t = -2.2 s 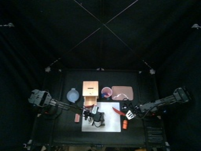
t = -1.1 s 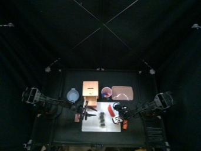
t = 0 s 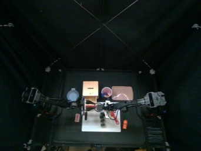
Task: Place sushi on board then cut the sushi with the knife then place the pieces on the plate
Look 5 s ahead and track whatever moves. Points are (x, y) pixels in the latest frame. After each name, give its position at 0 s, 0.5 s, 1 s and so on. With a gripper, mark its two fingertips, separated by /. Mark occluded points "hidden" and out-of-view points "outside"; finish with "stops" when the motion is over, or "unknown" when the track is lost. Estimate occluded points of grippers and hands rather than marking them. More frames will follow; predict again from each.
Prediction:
dark green sushi piece: (102, 114) (102, 114) (103, 113) (110, 108) (116, 100) (116, 96) stops
robot's left gripper: (94, 102)/(93, 109) (93, 101)/(93, 107) (92, 100)/(92, 107) (92, 100)/(92, 106) (92, 100)/(92, 106) (92, 100)/(92, 106) (91, 102)/(91, 108) (90, 101)/(90, 108) (91, 100)/(91, 107) (90, 99)/(91, 105) (90, 99)/(90, 105)
robot's right gripper: (105, 115)/(105, 108) (105, 115)/(105, 107) (105, 115)/(105, 109) (110, 114)/(111, 109) (120, 101)/(122, 98) (118, 95)/(122, 93) (114, 96)/(120, 94) (115, 103)/(120, 99) (107, 119)/(108, 111) (102, 120)/(103, 113) (102, 120)/(103, 113)

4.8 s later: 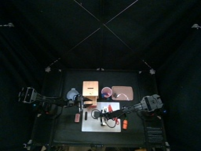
dark green sushi piece: hidden hidden (104, 113) (118, 103) (118, 96) stops
robot's right gripper: (102, 120)/(102, 112) (102, 119)/(102, 113) (104, 116)/(105, 111) (117, 104)/(119, 100) (121, 94)/(124, 92) (118, 94)/(123, 92) (118, 94)/(123, 91) (113, 117)/(115, 110) (107, 123)/(106, 115) (105, 124)/(104, 117) (105, 123)/(104, 117)

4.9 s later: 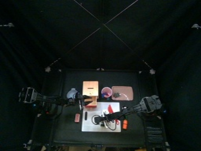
dark green sushi piece: (102, 126) (102, 126) (102, 126) (102, 126) (102, 126) (102, 126) (102, 126) (102, 126) (102, 126) (109, 117) (123, 102)
robot's right gripper: (105, 123)/(104, 117) (106, 121)/(105, 116) (120, 107)/(122, 103) (124, 94)/(128, 92) (122, 94)/(126, 91) (122, 95)/(127, 92) (112, 121)/(113, 114) (104, 128)/(104, 121) (104, 129)/(105, 123) (107, 124)/(108, 119) (125, 103)/(127, 100)

